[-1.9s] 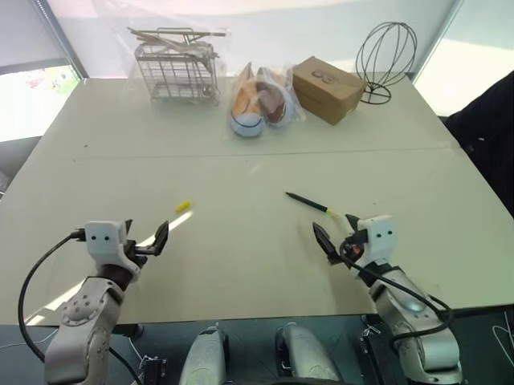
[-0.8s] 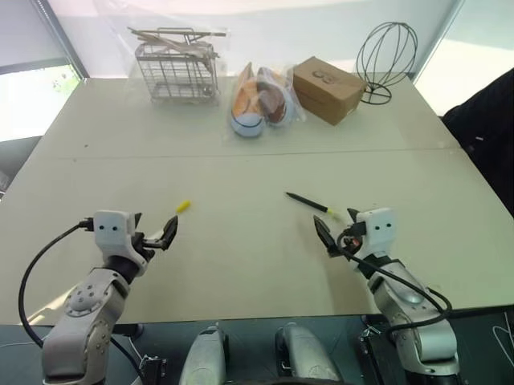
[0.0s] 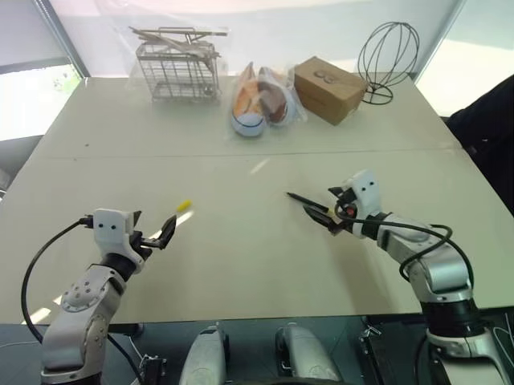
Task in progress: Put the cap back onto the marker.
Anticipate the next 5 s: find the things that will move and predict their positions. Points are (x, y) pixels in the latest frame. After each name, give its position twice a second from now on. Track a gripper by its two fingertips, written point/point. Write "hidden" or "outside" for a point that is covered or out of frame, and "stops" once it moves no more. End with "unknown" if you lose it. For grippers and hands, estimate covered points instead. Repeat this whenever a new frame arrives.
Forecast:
black marker: (313, 205) (313, 205) (308, 208) (296, 203) (294, 202) (299, 203) (302, 203) (301, 204) (288, 216) (283, 214) (280, 213)
yellow marker cap: (183, 206) (183, 206) (183, 206) (184, 205) (184, 206) (183, 206) (183, 206) (191, 207) (209, 211) (222, 211) (230, 211)
left gripper: (141, 210)/(177, 214) (139, 205)/(175, 211) (140, 194)/(175, 201) (154, 192)/(183, 207) (167, 196)/(192, 214) (174, 199)/(196, 219) (179, 204)/(194, 216) (186, 207)/(192, 212) (205, 210)/(207, 215) (218, 209)/(220, 215) (226, 209)/(227, 215)
right gripper: (303, 205)/(328, 189) (302, 210)/(320, 194) (301, 210)/(307, 203) (291, 204)/(294, 199) (289, 204)/(293, 198) (294, 205)/(297, 199) (296, 205)/(299, 199) (295, 206)/(298, 200) (283, 219)/(284, 212) (278, 217)/(279, 210) (275, 216)/(276, 210)

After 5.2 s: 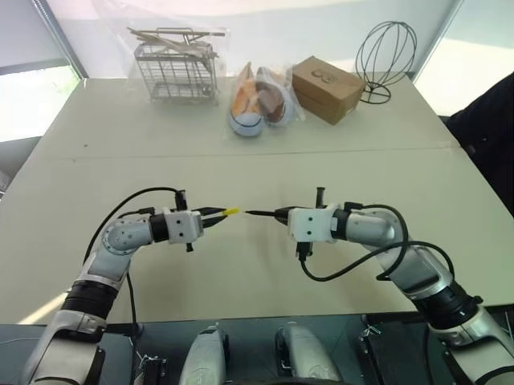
yellow marker cap: (231, 212) (231, 212) (231, 213) (231, 214) (235, 213) (239, 213) (242, 211) (245, 210) (248, 209) (248, 211) (249, 215)
left gripper: (227, 209)/(228, 216) (227, 210)/(228, 217) (227, 211)/(228, 217) (227, 212)/(229, 218) (231, 211)/(233, 217) (235, 210)/(236, 217) (239, 208)/(239, 215) (242, 207)/(242, 213) (244, 206)/(245, 212) (242, 202)/(243, 215) (238, 196)/(240, 220)

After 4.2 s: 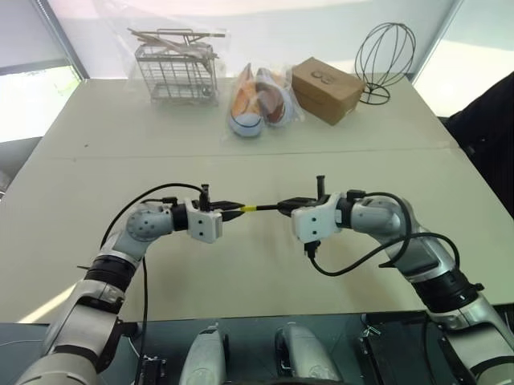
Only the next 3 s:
black marker: (280, 207) (280, 211) (280, 214) (286, 215) (329, 195) (366, 200) (371, 207)
yellow marker cap: (248, 209) (248, 213) (249, 217) (254, 217) (308, 183) (351, 184) (358, 186)
left gripper: (245, 205)/(245, 212) (241, 200)/(242, 217) (236, 194)/(239, 222) (223, 190)/(228, 228) (169, 192)/(195, 210) (149, 194)/(182, 201) (150, 192)/(183, 197)
right gripper: (277, 209)/(277, 204) (277, 213)/(277, 207) (278, 217)/(278, 211) (283, 218)/(283, 212) (327, 198)/(331, 193) (361, 202)/(367, 198) (348, 187)/(377, 180)

